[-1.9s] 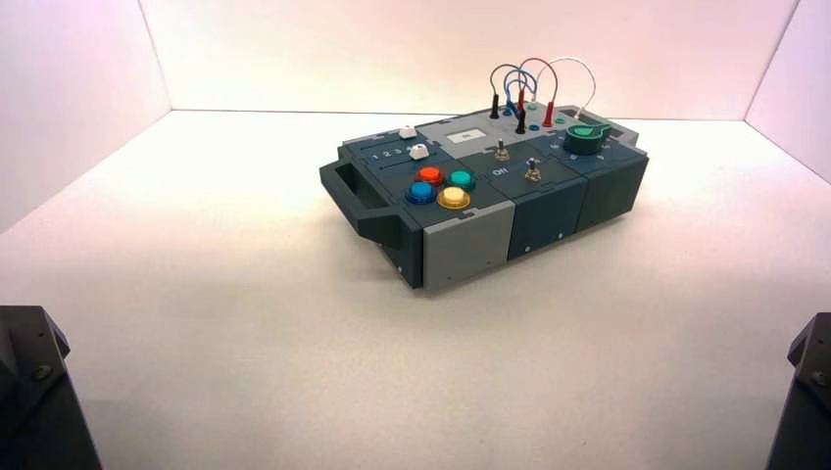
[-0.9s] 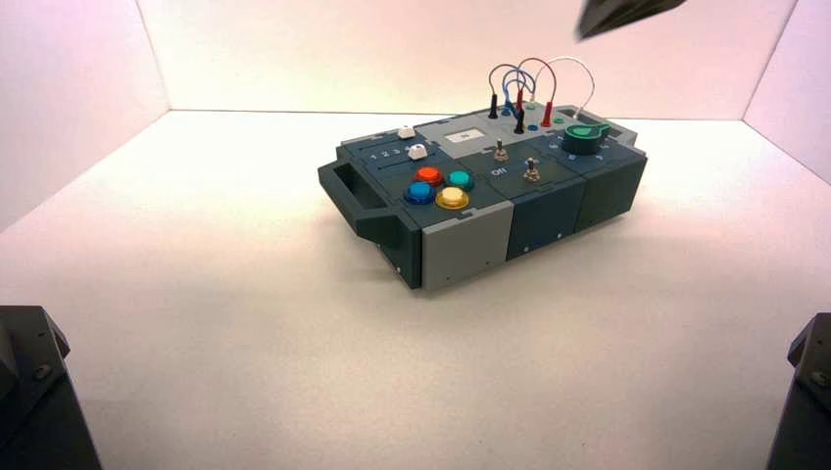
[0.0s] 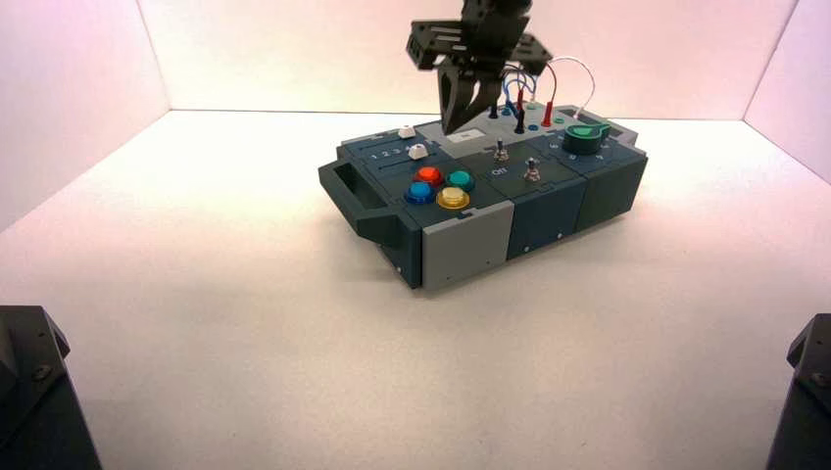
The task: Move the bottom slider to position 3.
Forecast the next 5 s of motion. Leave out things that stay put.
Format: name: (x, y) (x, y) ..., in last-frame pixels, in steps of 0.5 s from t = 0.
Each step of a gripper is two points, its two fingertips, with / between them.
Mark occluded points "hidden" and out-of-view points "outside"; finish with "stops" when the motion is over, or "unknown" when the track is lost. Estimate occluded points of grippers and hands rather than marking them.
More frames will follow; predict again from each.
robot's right gripper: (448, 119)/(449, 119) (432, 130)/(432, 130) (418, 134)/(419, 134) (421, 136)/(421, 136) (431, 139)/(431, 139) (434, 138)/(435, 138) (421, 144)/(422, 144) (419, 144)/(419, 144) stops

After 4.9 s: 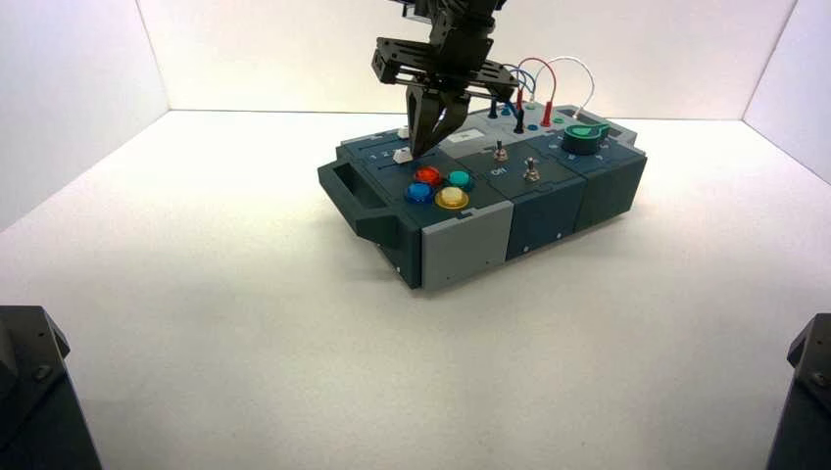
robot's right gripper: (413, 147)/(414, 147) (444, 128)/(444, 129) (414, 104)/(415, 104) (391, 130)/(392, 130) (389, 144)/(389, 144) (388, 152)/(389, 152) (387, 156)/(387, 156) stops

